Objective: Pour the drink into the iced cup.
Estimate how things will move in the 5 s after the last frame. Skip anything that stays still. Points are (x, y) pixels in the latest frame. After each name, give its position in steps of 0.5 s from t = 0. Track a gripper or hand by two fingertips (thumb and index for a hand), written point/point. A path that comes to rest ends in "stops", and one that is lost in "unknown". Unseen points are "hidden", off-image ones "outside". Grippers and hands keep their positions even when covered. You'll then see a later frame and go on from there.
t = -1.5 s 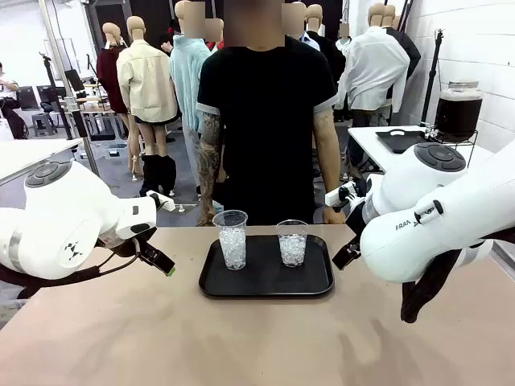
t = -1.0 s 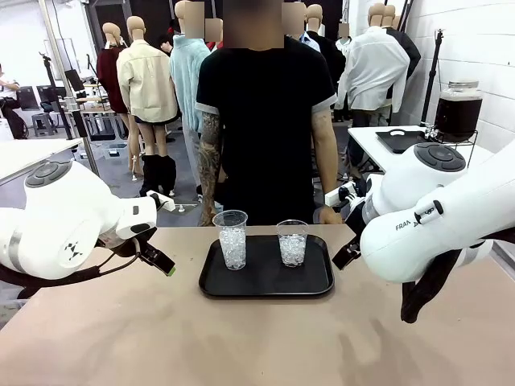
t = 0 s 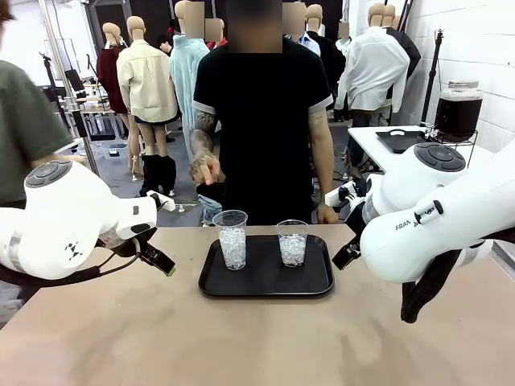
hand on the left: (215, 179)/(209, 183) (219, 180)/(213, 187) (222, 181)/(217, 190) (223, 181)/(218, 190) (222, 180)/(218, 190) (222, 180)/(217, 190) (221, 182)/(216, 191) (221, 181)/(216, 191) (222, 179)/(216, 188) stops
robot's left gripper: (173, 273)/(149, 258) (173, 273)/(149, 258) (173, 273)/(149, 258) (173, 273)/(149, 258) (173, 273)/(149, 258) (173, 273)/(149, 258) (173, 273)/(149, 258) (173, 273)/(149, 258) (177, 240)/(161, 225) (174, 251)/(172, 236) (181, 251)/(180, 237)

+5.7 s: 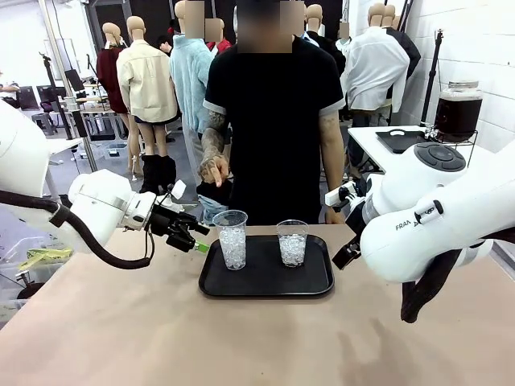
robot's left gripper: (209, 250)/(210, 233) (219, 249)/(220, 232) (224, 250)/(227, 233) (229, 250)/(231, 234) (235, 254)/(238, 238) (238, 254)/(241, 239) (241, 254)/(245, 241) (242, 253)/(245, 242) (240, 251)/(243, 240) stops

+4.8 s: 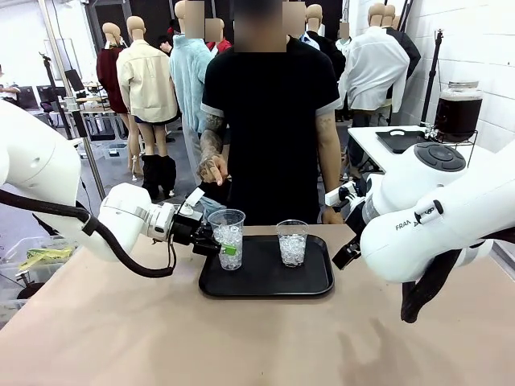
tall clear plastic cup with ice: (228, 239) (230, 222) (221, 185) (212, 161) (211, 163) (209, 160) (208, 160) (208, 156) (209, 150) (205, 145) (204, 143)
hand on the left: (225, 176)/(220, 185) (224, 177)/(218, 183) (232, 178)/(211, 193) (237, 178)/(210, 199) (232, 181)/(222, 195) (228, 177)/(221, 188) (227, 176)/(219, 186) (225, 173)/(218, 181) (224, 169)/(217, 172) (220, 165)/(212, 166) (219, 162)/(210, 163)
hand on the right: (323, 221)/(331, 229) (323, 221)/(330, 229) (324, 221)/(330, 229) (324, 221)/(331, 229) (323, 221)/(330, 229) (323, 221)/(330, 229) (323, 221)/(330, 229) (320, 220)/(327, 228) (316, 219)/(322, 227) stops
robot's left gripper: (238, 253)/(241, 242) (240, 240)/(243, 229) (234, 197)/(235, 186) (224, 170)/(223, 162) (224, 174)/(223, 167) (222, 172)/(221, 165) (212, 174)/(205, 167) (183, 190)/(170, 181) (112, 213)/(90, 201) (93, 231)/(69, 221) (93, 231)/(69, 221)

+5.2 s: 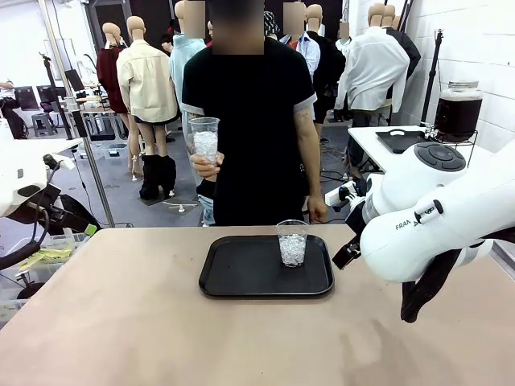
tall clear plastic cup with ice: (205, 142) (297, 133) (344, 137) (390, 141) (414, 144) (420, 146) stops
hand on the left: (220, 162)/(211, 162) (303, 146)/(308, 148) (343, 143)/(349, 147) (384, 140)/(390, 147) (417, 131)/(421, 137) (438, 120)/(440, 125) stops
hand on the right: (311, 216)/(315, 223) (327, 191)/(336, 196) (357, 167)/(365, 172) (386, 144)/(395, 147) (406, 136)/(414, 139) (416, 138)/(424, 141) stops

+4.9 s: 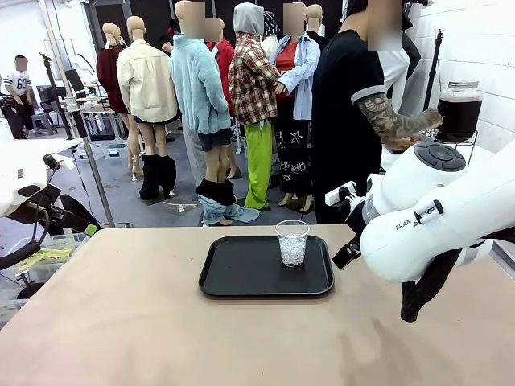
tall clear plastic cup with ice: (421, 146) (421, 146) (421, 146) (421, 146) (419, 147) (417, 147) (408, 135) (401, 124) stops
hand on the left: (437, 117)/(441, 124) (437, 117)/(441, 124) (437, 117)/(441, 124) (437, 117)/(441, 124) (437, 117)/(440, 124) (436, 118)/(439, 125) (424, 128)/(427, 134) (409, 141)/(412, 146) (392, 150)/(393, 156) (350, 170)/(349, 178) (291, 200)/(287, 210)
hand on the right: (418, 138)/(426, 140) (418, 138)/(426, 140) (418, 138)/(426, 140) (418, 138)/(426, 140) (415, 139)/(424, 140) (412, 140)/(421, 140) (407, 132)/(413, 128) (403, 124)/(405, 117) (404, 125)/(406, 119) (384, 145)/(386, 143) (351, 177)/(355, 181)

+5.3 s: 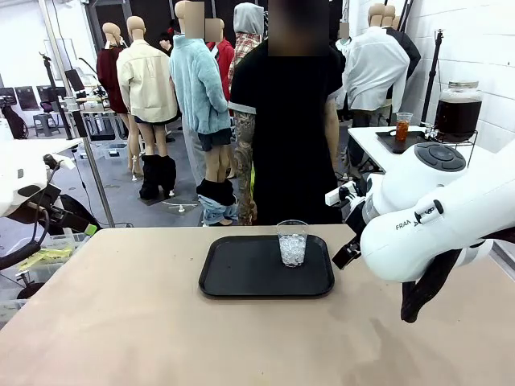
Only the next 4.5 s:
hand on the left: (255, 218)/(250, 228) (263, 219)/(258, 229) (268, 221)/(265, 230) (259, 216)/(254, 226) (229, 223)/(225, 232) (225, 223)/(220, 233) (220, 224)/(215, 233) (216, 224)/(210, 233) stops
hand on the right: (332, 196)/(336, 204) (359, 200)/(364, 210) (369, 202)/(373, 212) (367, 203)/(372, 213) (327, 221)/(334, 229) (316, 209)/(323, 219) (306, 198)/(312, 209) (295, 186)/(302, 199) stops

